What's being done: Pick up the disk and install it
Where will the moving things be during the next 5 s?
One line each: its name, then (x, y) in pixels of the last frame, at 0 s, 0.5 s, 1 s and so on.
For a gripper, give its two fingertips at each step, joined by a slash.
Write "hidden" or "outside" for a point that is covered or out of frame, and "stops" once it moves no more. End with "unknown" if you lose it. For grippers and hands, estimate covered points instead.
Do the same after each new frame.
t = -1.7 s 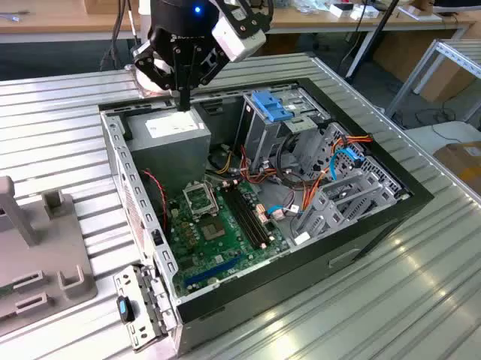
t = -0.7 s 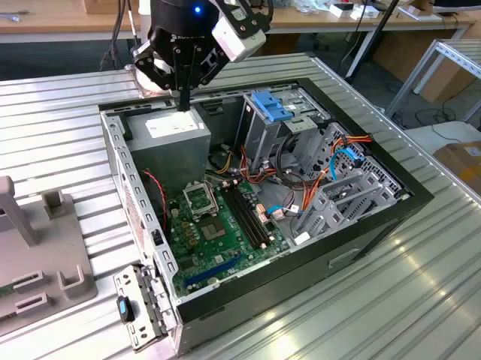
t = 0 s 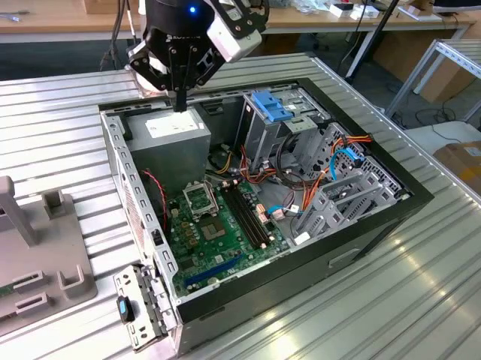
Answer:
gripper: (179, 109)/(179, 109) (174, 110)/(174, 110) (171, 110)/(171, 110) (167, 111)/(167, 111) (162, 112)/(162, 112) (158, 113)/(157, 113) (153, 113)/(153, 113) (151, 114)/(150, 114) (146, 115)/(145, 115) (140, 116)/(139, 116) (138, 116)/(138, 116)

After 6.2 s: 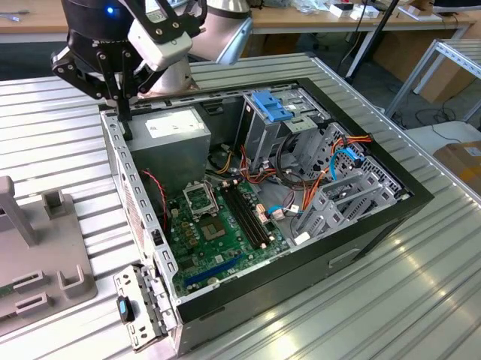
gripper: (126, 118)/(125, 118) (115, 120)/(115, 120) (107, 121)/(107, 121) (100, 123)/(100, 123) (91, 124)/(90, 124) (82, 126)/(81, 126) (72, 128)/(72, 128) (62, 129)/(62, 129) (48, 132)/(48, 132) (38, 134)/(37, 134) (29, 135)/(28, 135)

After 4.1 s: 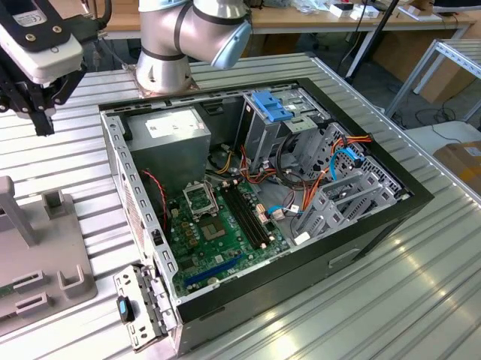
gripper: (46, 132)/(45, 132) (33, 134)/(33, 135) (28, 135)/(28, 135) (24, 136)/(23, 136) (22, 136)/(22, 137) (22, 137)/(21, 137) (18, 137)/(18, 137) (11, 139)/(10, 139) outside outside outside

